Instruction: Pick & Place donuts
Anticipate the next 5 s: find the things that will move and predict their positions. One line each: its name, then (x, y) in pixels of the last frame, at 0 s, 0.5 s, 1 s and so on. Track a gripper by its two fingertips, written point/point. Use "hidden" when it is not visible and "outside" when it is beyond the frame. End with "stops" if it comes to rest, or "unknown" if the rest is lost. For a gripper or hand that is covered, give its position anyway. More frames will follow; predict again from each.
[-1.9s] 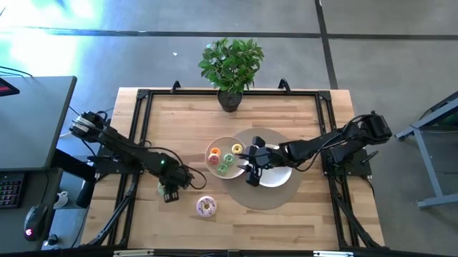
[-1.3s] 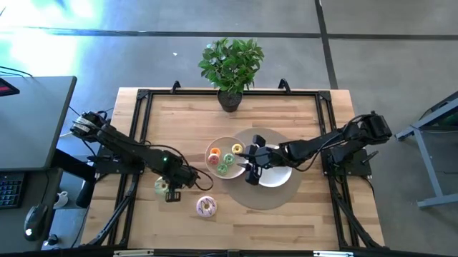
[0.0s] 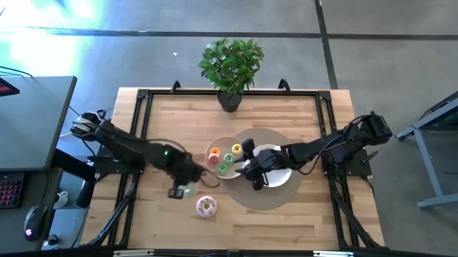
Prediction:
large green-iced donut: (188, 189) (213, 180) (223, 183) (227, 183) (233, 180) (240, 174) (248, 168) (256, 171) (265, 173) (265, 177) (266, 178)
robot's left gripper: (187, 181)/(187, 181) (211, 175)/(211, 175) (221, 178)/(221, 178) (223, 177)/(223, 178) (230, 173)/(230, 174) (232, 167)/(232, 172) (234, 159)/(234, 166) (231, 164)/(231, 171) (227, 172)/(227, 180) stops
robot's right gripper: (235, 171)/(233, 163) (235, 177)/(233, 172) (234, 175)/(231, 167) (234, 185)/(229, 176) (234, 184)/(230, 177) (235, 180)/(234, 179) (246, 172)/(246, 171) (261, 169)/(261, 168) (264, 172)/(263, 169) (266, 182)/(264, 174) (268, 187)/(267, 179)

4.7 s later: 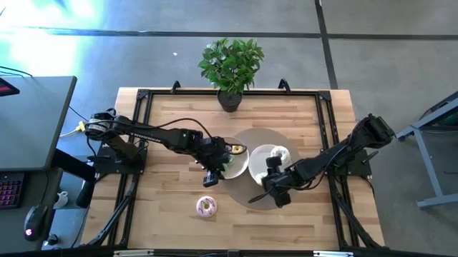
robot's left gripper: (225, 172)/(224, 179) (225, 171)/(225, 179) (225, 172)/(224, 180) (225, 171)/(224, 179) (223, 171)/(223, 179) (222, 171)/(222, 179) (222, 171)/(222, 179) (220, 176)/(220, 183) (215, 177)/(216, 185) (193, 157)/(195, 165) (178, 142)/(182, 150)
robot's right gripper: (268, 187)/(266, 178) (269, 186)/(267, 179) (276, 189)/(274, 181) (274, 185)/(271, 177) (263, 182)/(263, 174) (262, 167)/(262, 164) (264, 160)/(265, 157) (264, 175)/(263, 167) (263, 179)/(264, 171) (241, 180)/(241, 171) (219, 182)/(218, 173)

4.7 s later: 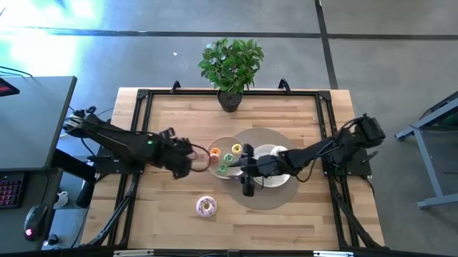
large pink striped donut: (206, 206) (206, 206) (206, 206) (207, 207) (207, 207) (215, 200) (247, 176) (257, 163) (263, 156) stops
robot's left gripper: (184, 146)/(187, 155) (180, 147)/(182, 153) (183, 154)/(183, 155) (182, 149)/(182, 150) (183, 150)/(183, 151) (183, 150)/(183, 151) (183, 151)/(183, 151) (184, 151)/(184, 152) (183, 151)/(183, 152) (183, 150)/(183, 151) (165, 136)/(165, 137)
robot's right gripper: (228, 176)/(228, 167) (211, 188)/(210, 180) (205, 199)/(204, 191) (207, 202)/(206, 195) (207, 202)/(206, 199) (209, 196)/(209, 195) (253, 169)/(253, 168) (266, 152)/(266, 152) (265, 154)/(266, 150) (261, 149)/(262, 143) (269, 145)/(269, 137)

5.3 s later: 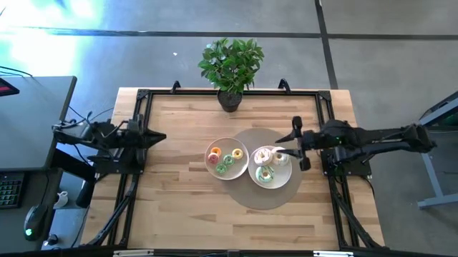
robot's left gripper: (167, 135)/(167, 136) (171, 134)/(171, 135) (179, 144)/(179, 144) (182, 152)/(182, 152) stops
robot's right gripper: (276, 150)/(275, 142) (294, 148)/(292, 140) (293, 151)/(292, 143) (290, 153)/(289, 145) (288, 155)/(287, 148) stops

